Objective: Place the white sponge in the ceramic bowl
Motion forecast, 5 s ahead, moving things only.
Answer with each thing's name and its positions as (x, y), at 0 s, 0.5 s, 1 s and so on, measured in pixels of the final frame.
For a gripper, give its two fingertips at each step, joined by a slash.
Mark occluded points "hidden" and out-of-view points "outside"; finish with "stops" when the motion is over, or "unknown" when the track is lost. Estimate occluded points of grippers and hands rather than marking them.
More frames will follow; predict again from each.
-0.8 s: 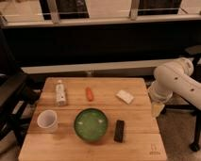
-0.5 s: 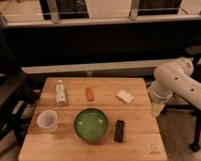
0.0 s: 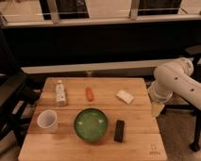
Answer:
robot's right gripper: (155, 116)/(149, 93) (155, 116)/(149, 93) (155, 116)/(149, 93) (151, 109)/(148, 93) (148, 103)/(146, 91) (144, 98)/(143, 89) (141, 95)/(141, 89) (139, 95)/(138, 85) (139, 96)/(137, 82) (139, 97)/(137, 80) (138, 97)/(136, 80)

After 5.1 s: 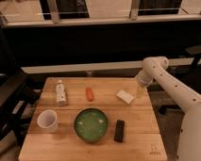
robot's right gripper: (138, 97)/(136, 80) (138, 97)/(135, 81) (132, 99)/(128, 83) (129, 102)/(125, 86) (128, 102)/(124, 87) (127, 103)/(123, 88) (127, 103)/(122, 88) (127, 103)/(122, 88) (127, 103)/(122, 89) (127, 102)/(122, 90) (125, 100)/(123, 93)

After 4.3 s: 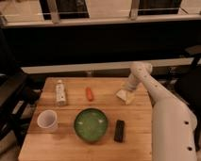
white sponge: (125, 97) (125, 96) (125, 96) (125, 95) (126, 94) (126, 94) (126, 93) (126, 93) (126, 92) (125, 93) (124, 96)
robot's right gripper: (127, 103)/(122, 90) (126, 102)/(122, 91) (125, 97)/(124, 95) (125, 99)/(123, 93) (126, 101)/(122, 91) (126, 101)/(122, 91) (126, 101)/(122, 91) (126, 99)/(123, 92) (126, 94)/(126, 93) (125, 94)/(125, 93) (126, 104)/(119, 94)

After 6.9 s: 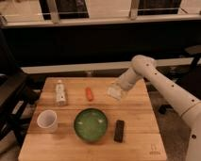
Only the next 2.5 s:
white sponge: (115, 93) (102, 98) (100, 103) (98, 109) (97, 111) (95, 112)
robot's right gripper: (114, 95)/(114, 94) (103, 100)/(102, 99) (102, 108)/(101, 107) (98, 110)/(96, 109) (96, 113)/(95, 112) (93, 115)/(91, 113)

